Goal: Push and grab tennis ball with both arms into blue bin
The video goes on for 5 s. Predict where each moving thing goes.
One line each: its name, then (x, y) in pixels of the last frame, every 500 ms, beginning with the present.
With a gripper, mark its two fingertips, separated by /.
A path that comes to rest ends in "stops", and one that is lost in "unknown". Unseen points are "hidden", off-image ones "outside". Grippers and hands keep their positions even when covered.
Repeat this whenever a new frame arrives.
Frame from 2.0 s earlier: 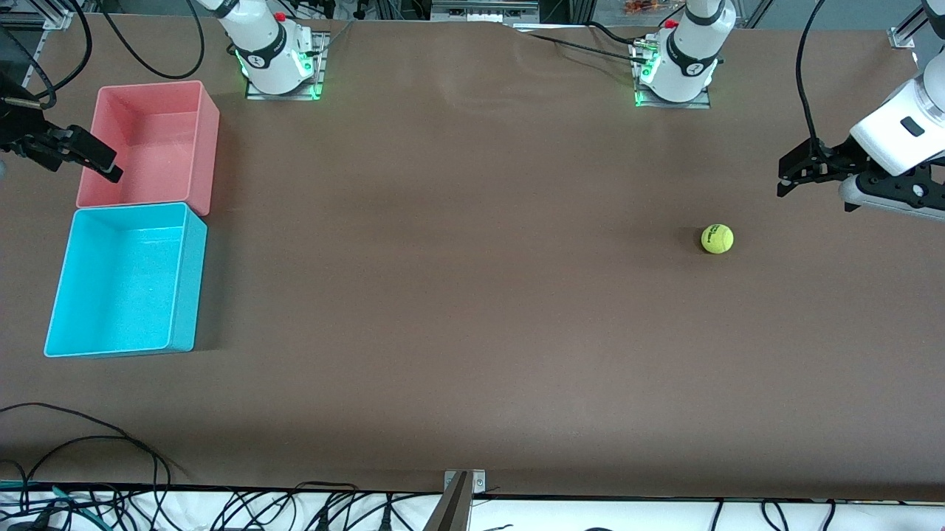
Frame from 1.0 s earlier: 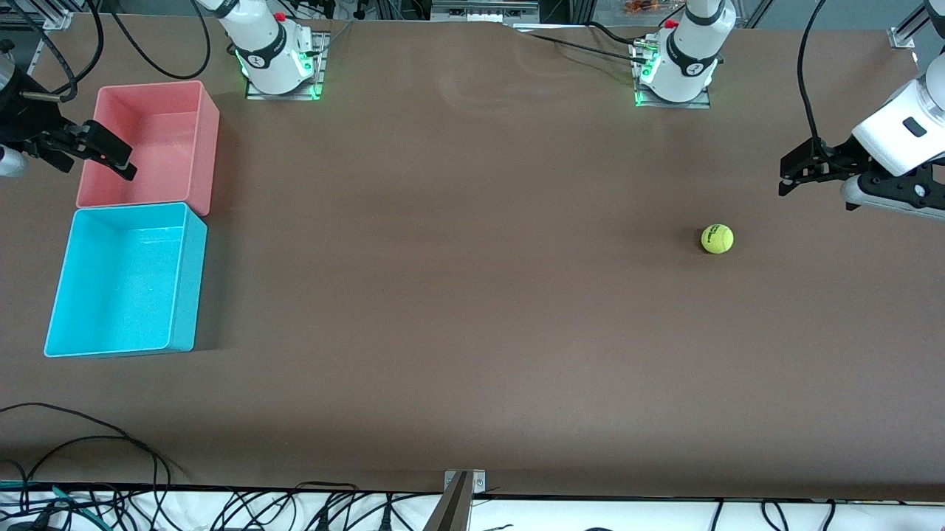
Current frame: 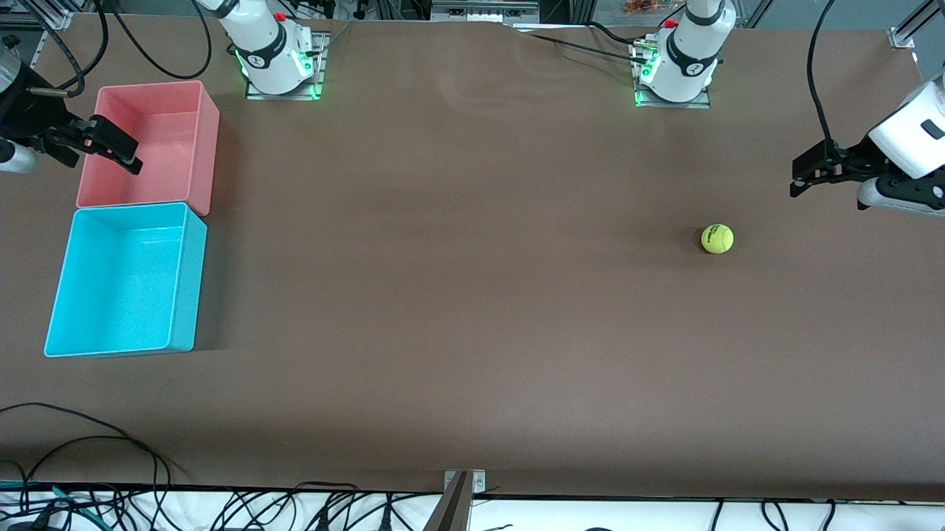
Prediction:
robot's left gripper: (795, 191)/(857, 203) (827, 200)/(889, 206) (859, 211)/(896, 208) (842, 197)/(843, 197) (841, 197)/(841, 197) (854, 198)/(855, 198) (852, 222)/(852, 221) (819, 248)/(819, 247) (788, 242)/(788, 241) (772, 250)/(772, 249) (765, 246)/(765, 246)

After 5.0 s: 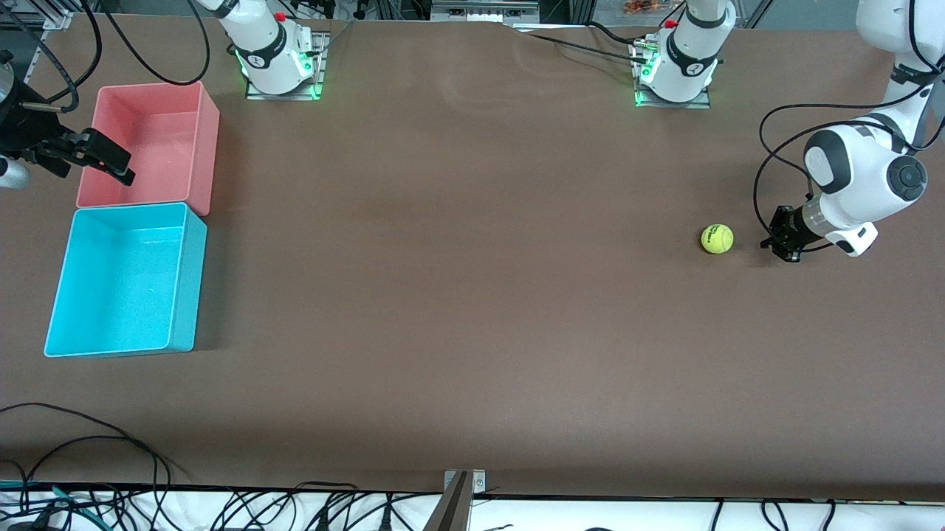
yellow tennis ball: (716, 239) (716, 239) (716, 239) (647, 236) (578, 232) (494, 227) (414, 220) (346, 213) (298, 206) (263, 197) (240, 190)
robot's left gripper: (764, 246)/(764, 246) (759, 245)/(759, 245) (752, 240)/(751, 240) (698, 244)/(698, 244) (635, 235)/(635, 234) (676, 238)/(676, 237) (732, 246)/(733, 242) (758, 268)/(772, 240) (785, 265)/(819, 241) (795, 255)/(841, 243) (791, 233)/(849, 240)
robot's right gripper: (70, 173)/(129, 180) (69, 174)/(128, 181) (68, 174)/(127, 181) (69, 175)/(128, 183) (69, 181)/(127, 188) (79, 188)/(137, 195) (106, 203)/(164, 208) (123, 207)/(178, 211) (167, 191)/(216, 195) (203, 183)/(246, 187) (203, 183)/(244, 185)

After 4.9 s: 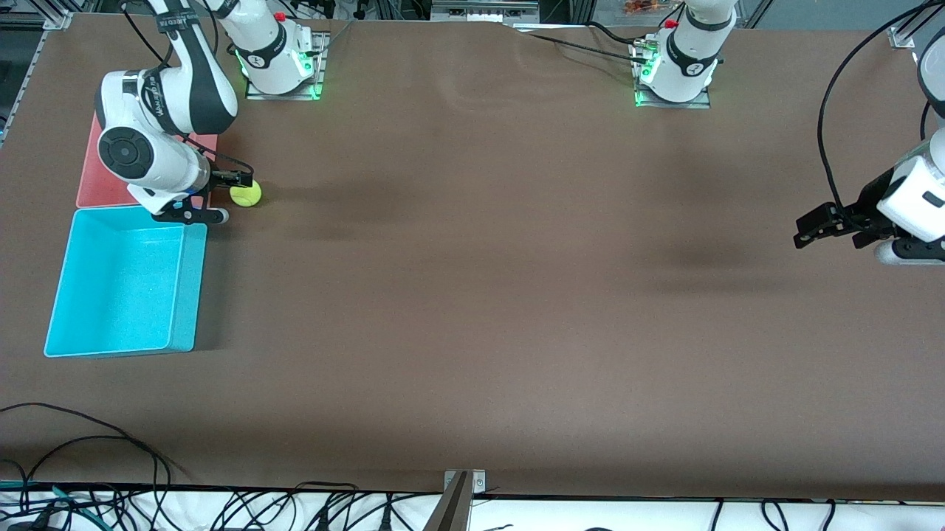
robot's left gripper: (798, 241)/(853, 242) (761, 214)/(823, 229) (774, 211)/(836, 233) (789, 198)/(851, 221) (790, 196)/(850, 216) (781, 194)/(842, 214) (776, 192)/(838, 213) (773, 191)/(835, 213) (779, 192)/(842, 211) stops

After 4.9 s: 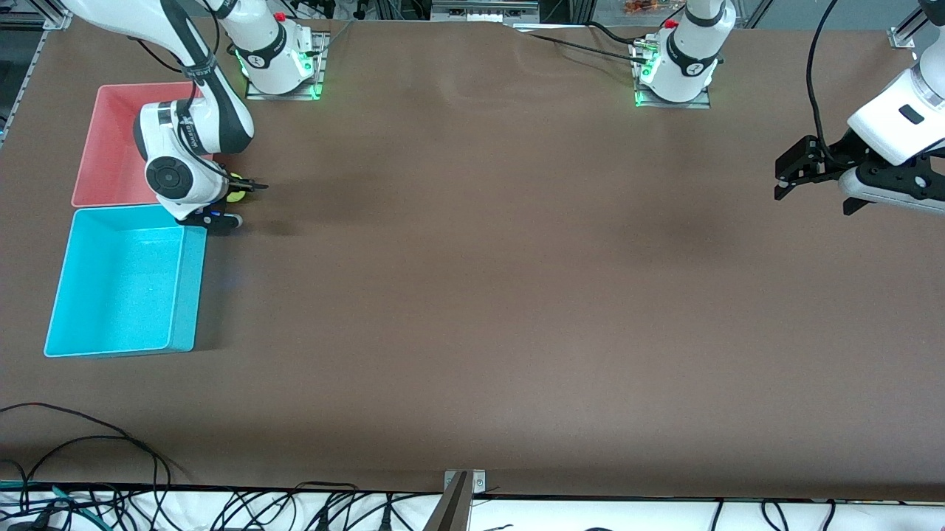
yellow tennis ball: (233, 189) (215, 208) (185, 225) (133, 224) (131, 226) (146, 229) (158, 232) (165, 237) (170, 242) stops
robot's right gripper: (217, 185)/(243, 187) (196, 200)/(227, 202) (163, 219)/(199, 220) (111, 220)/(147, 218) (119, 224)/(149, 218) (139, 228)/(162, 220) (152, 233)/(173, 225) (141, 240)/(168, 229) (119, 244)/(148, 232) (76, 256)/(115, 249) (41, 252)/(95, 252)

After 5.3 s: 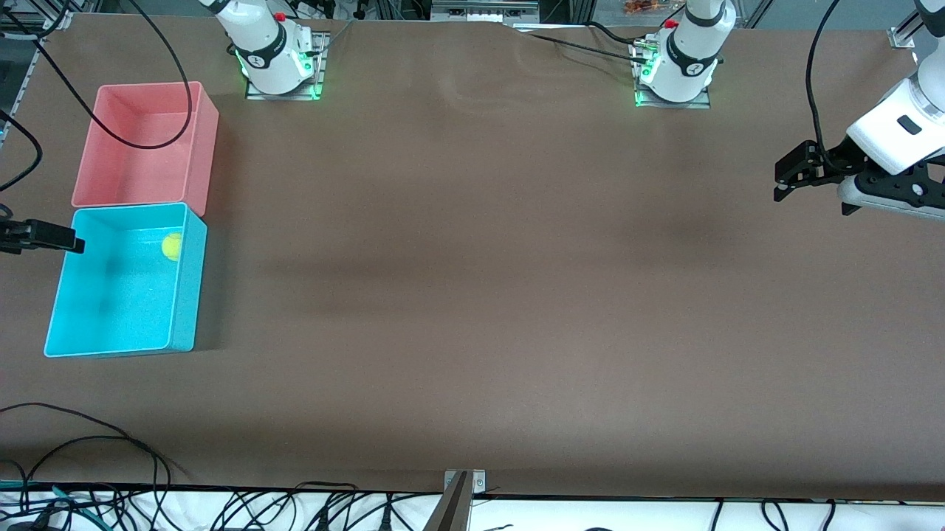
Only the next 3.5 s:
robot's right gripper: (24, 247)/(82, 247) (31, 237)/(90, 239) (39, 215)/(100, 216) (35, 201)/(97, 202) (39, 199)/(101, 200) (44, 195)/(105, 197) (39, 189)/(100, 192) (41, 186)/(102, 189)

